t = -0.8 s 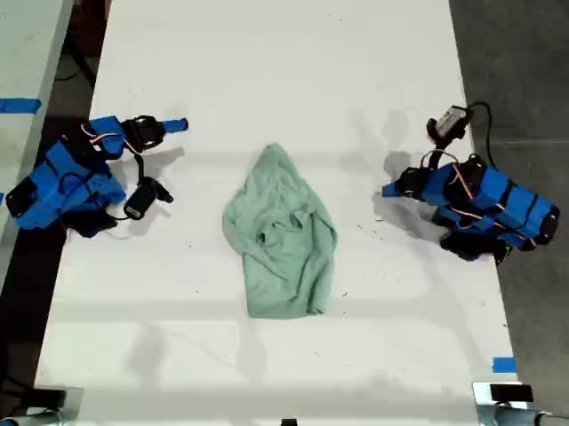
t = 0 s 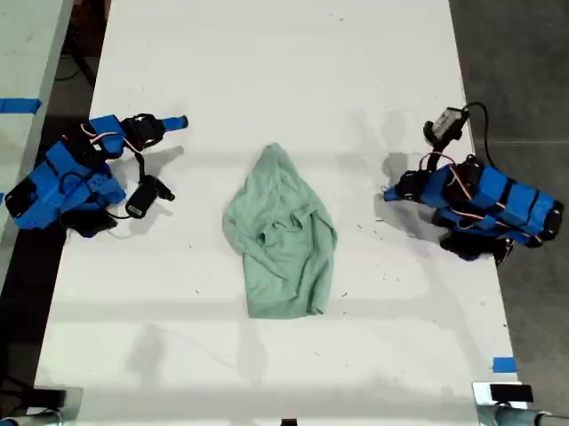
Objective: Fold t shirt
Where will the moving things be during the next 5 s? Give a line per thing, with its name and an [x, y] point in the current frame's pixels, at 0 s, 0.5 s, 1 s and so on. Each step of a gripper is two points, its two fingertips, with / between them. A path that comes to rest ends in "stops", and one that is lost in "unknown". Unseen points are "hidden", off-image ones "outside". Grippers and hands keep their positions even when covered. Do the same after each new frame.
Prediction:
green t-shirt: [281, 237] [281, 237] [281, 237] [281, 237] [281, 242] [276, 227] [271, 203] [269, 194] stops
robot's left gripper: [188, 123]/[188, 123] [246, 192]/[247, 192] [241, 287]/[254, 290] [256, 294]/[268, 297] [261, 295]/[262, 296] [256, 273]/[257, 273] [232, 116]/[242, 115] [175, 68]/[175, 68] [198, 141]/[198, 141] [194, 145]/[194, 145] [194, 144]/[194, 144]
robot's right gripper: [391, 198]/[390, 198] [357, 225]/[356, 225] [343, 279]/[325, 282] [331, 285]/[309, 290] [318, 292]/[316, 293] [300, 271]/[298, 271] [312, 154]/[285, 152] [365, 134]/[363, 133] [388, 190]/[388, 190] [387, 197]/[387, 197] [387, 197]/[386, 197]

